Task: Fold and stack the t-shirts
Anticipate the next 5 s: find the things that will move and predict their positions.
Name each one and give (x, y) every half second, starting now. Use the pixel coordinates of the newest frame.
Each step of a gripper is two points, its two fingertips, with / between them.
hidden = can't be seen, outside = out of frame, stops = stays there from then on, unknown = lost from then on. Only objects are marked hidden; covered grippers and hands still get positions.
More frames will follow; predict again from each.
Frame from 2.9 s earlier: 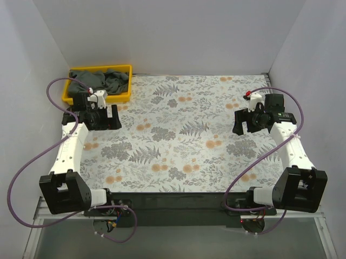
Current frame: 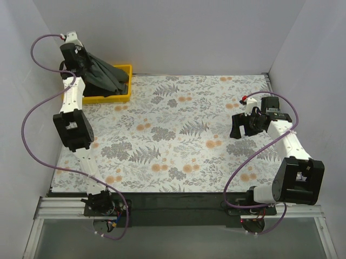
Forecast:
dark grey t-shirt: (104, 76) (106, 80) (108, 84) (108, 84) (108, 84) (109, 84) (101, 51) (118, 50) (180, 112) (188, 131) (189, 143)
robot's left gripper: (88, 57)/(90, 57) (92, 75)/(107, 73) (112, 76)/(115, 76) (108, 65)/(112, 65) (97, 72)/(108, 71) (103, 79)/(108, 79) (96, 53)/(98, 53) outside (136, 32)/(138, 33) (111, 107)/(127, 107) (152, 129)/(161, 135)
robot's right gripper: (231, 135)/(246, 131) (231, 136)/(245, 131) (231, 136)/(245, 132) (231, 136)/(245, 132) (230, 137)/(245, 133) (230, 137)/(245, 133) (230, 137)/(245, 133) (230, 136)/(245, 132) (230, 135)/(245, 131) (233, 138)/(247, 130) (226, 149)/(236, 144)

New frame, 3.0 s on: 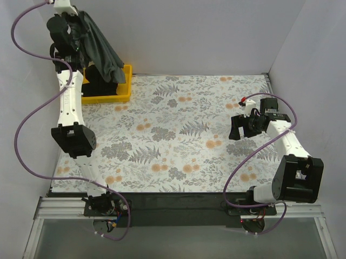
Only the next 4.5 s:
dark grey t-shirt: (100, 49) (120, 50) (186, 118) (189, 132) (189, 144) (190, 147) (190, 147) (190, 147) (188, 141) (183, 132)
robot's left gripper: (81, 13)/(83, 13) (122, 12)/(123, 12) (119, 68)/(132, 69) (136, 121)/(148, 128) (154, 128)/(162, 132) (157, 121)/(166, 125) (158, 121)/(168, 124) (161, 123)/(166, 124) (146, 104)/(147, 104) (139, 109)/(146, 116)
robot's right gripper: (230, 137)/(244, 133) (230, 136)/(245, 131) (231, 133)/(246, 128) (233, 146)/(245, 139) (217, 142)/(225, 137) (211, 137)/(218, 134) (204, 121)/(209, 118) (200, 125)/(200, 125) (193, 91)/(193, 91) (222, 81)/(222, 81)

